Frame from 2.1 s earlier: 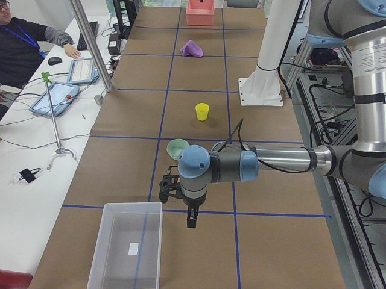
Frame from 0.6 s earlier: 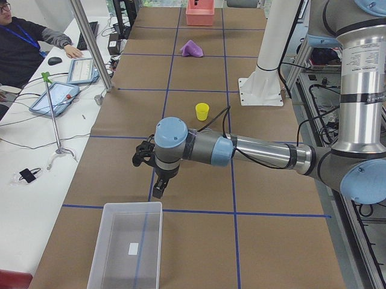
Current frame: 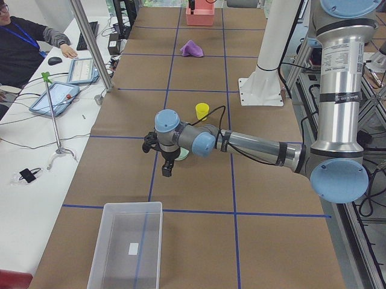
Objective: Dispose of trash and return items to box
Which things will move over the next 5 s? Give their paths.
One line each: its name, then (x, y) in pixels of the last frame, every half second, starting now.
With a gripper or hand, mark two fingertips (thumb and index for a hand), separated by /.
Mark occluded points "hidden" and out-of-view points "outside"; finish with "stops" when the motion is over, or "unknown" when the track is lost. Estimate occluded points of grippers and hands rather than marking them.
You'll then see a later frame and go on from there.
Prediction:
pale green bowl: (178, 149) (178, 149) (178, 149) (178, 149) (165, 161) (151, 177) (143, 200) (135, 223) (132, 233) stops
left gripper: (166, 176)/(167, 173) (169, 171)/(170, 168) (171, 166)/(172, 163) (173, 161)/(175, 157) (156, 175)/(158, 170) (139, 193)/(142, 188) (133, 220)/(135, 215) (127, 246)/(129, 241) (121, 248)/(123, 244) (115, 235)/(116, 231) (126, 201)/(128, 197)

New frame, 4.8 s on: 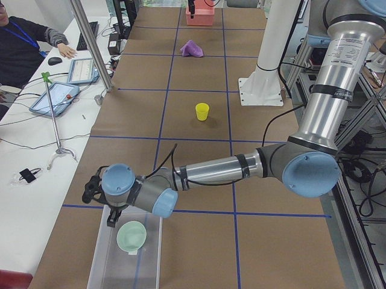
yellow cup: (202, 111) (202, 111) (202, 111) (202, 111) (202, 111) (200, 110) (195, 107) (180, 117) (160, 154) (135, 209) (135, 243)
left gripper: (110, 226)/(112, 222) (157, 153)/(158, 150) (177, 134)/(178, 131) (193, 124)/(194, 120) (199, 119)/(200, 115) (198, 117)/(199, 113) (195, 115)/(196, 112) (181, 124)/(181, 120) (153, 165)/(156, 160) (117, 225)/(125, 219) (116, 262)/(124, 256)
hand on the right: (63, 57)/(71, 58) (61, 56)/(69, 58) (60, 56)/(68, 58) (60, 56)/(67, 58) (58, 55)/(63, 57) (57, 55)/(62, 58) (61, 56)/(68, 58) (63, 56)/(69, 58) (64, 55)/(71, 57) stops

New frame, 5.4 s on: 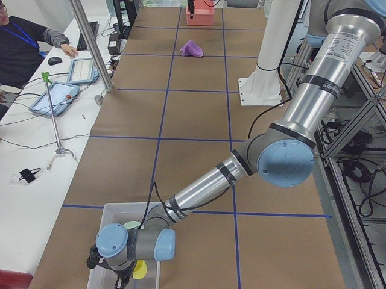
purple cloth: (192, 49) (192, 49) (192, 49) (192, 49) (192, 49) (192, 49) (192, 49) (192, 49) (192, 49) (192, 43) (192, 29)
left gripper: (118, 288)/(125, 283) (115, 288)/(121, 282) (111, 286)/(117, 281) (103, 271)/(107, 267) (118, 244)/(120, 241) (150, 215)/(151, 211) (171, 194)/(171, 191) stops
right gripper: (191, 18)/(191, 16) (191, 18)/(191, 17) (191, 19)/(191, 17) (191, 19)/(191, 17) (190, 22)/(190, 20) (190, 28)/(190, 27) (189, 34)/(189, 32) (189, 38)/(189, 35) (189, 41)/(189, 39) (189, 43)/(189, 41) outside

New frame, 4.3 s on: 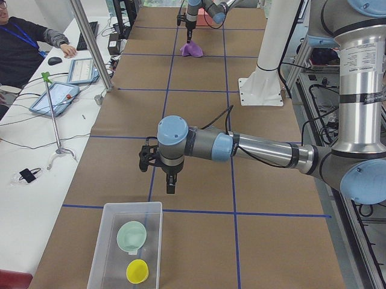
purple cloth: (192, 49) (192, 35) (193, 21) (193, 7) (196, 8) (199, 11) stops
left gripper: (171, 193)/(171, 190) (170, 193)/(171, 190) (170, 193)/(171, 190) (170, 193)/(171, 190) (171, 193)/(172, 190) (173, 194)/(173, 191) (180, 202)/(180, 199) (186, 209)/(186, 206) (187, 207)/(187, 204) (187, 205)/(187, 202) (187, 203)/(187, 200)
right gripper: (189, 43)/(189, 41) outside outside outside outside outside outside outside (197, 4)/(197, 2) stops

